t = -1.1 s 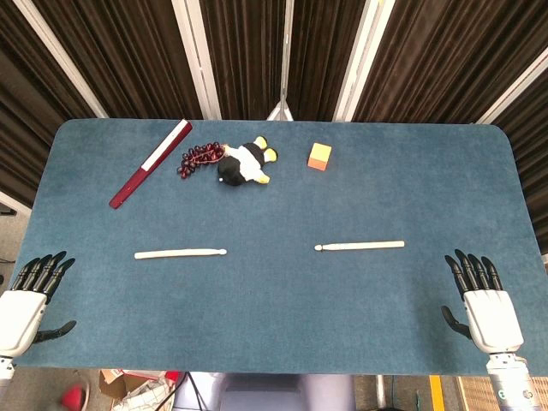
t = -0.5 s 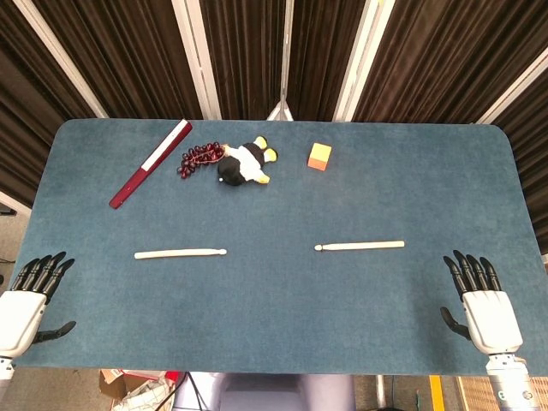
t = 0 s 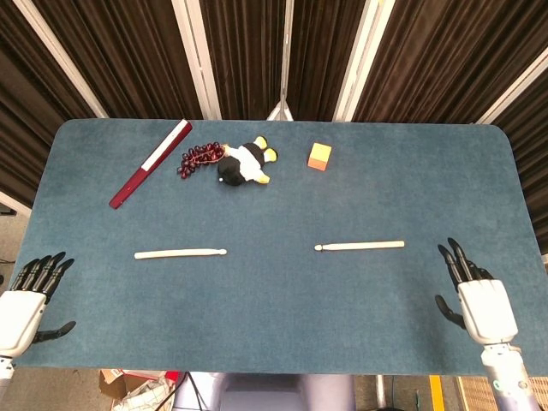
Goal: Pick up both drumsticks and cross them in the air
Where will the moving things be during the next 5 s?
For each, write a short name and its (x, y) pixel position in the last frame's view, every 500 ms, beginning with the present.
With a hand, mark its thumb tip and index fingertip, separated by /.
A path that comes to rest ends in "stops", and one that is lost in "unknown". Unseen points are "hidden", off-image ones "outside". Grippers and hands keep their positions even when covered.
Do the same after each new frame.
wooden drumstick: (360, 246) (360, 246) (360, 246) (360, 246) (360, 247) (359, 248) (355, 240) (355, 233) (359, 228) (360, 229) (364, 228)
left robot hand: (75, 323)/(74, 259) (76, 320)/(75, 258) (77, 320)/(75, 256) (77, 319)/(75, 256) (78, 319)/(76, 255) (78, 319)/(76, 256) (81, 317)/(79, 253) (100, 294)/(102, 241) (128, 259)/(138, 225) (157, 264)/(165, 236) (162, 266)/(170, 244)
right robot hand: (437, 295)/(438, 245) (411, 265)/(407, 238) (396, 255)/(392, 234) (385, 254)/(381, 235) (382, 255)/(377, 236) (381, 257)/(378, 239) (375, 255)/(375, 237) (374, 249)/(375, 233) (377, 244)/(379, 229) stops

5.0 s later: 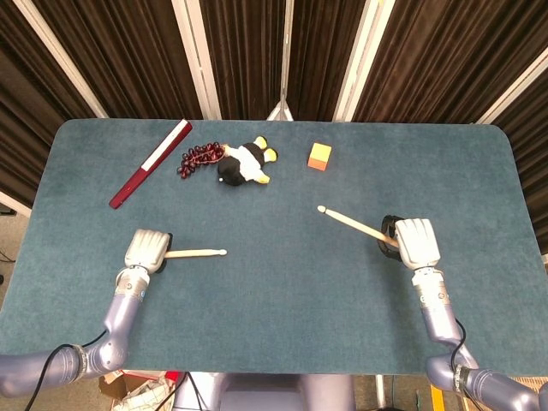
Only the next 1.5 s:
wooden drumstick: (364, 228) (363, 229) (352, 221) (325, 210)
wooden drumstick: (181, 253) (187, 243) (218, 222) (266, 218)
left robot hand: (162, 266)/(170, 244) (170, 260)/(176, 241) (192, 246)/(203, 222) (240, 237)/(248, 216)
right robot hand: (380, 244)/(384, 229) (379, 245)/(383, 230) (370, 237)/(372, 223) (343, 227)/(347, 212)

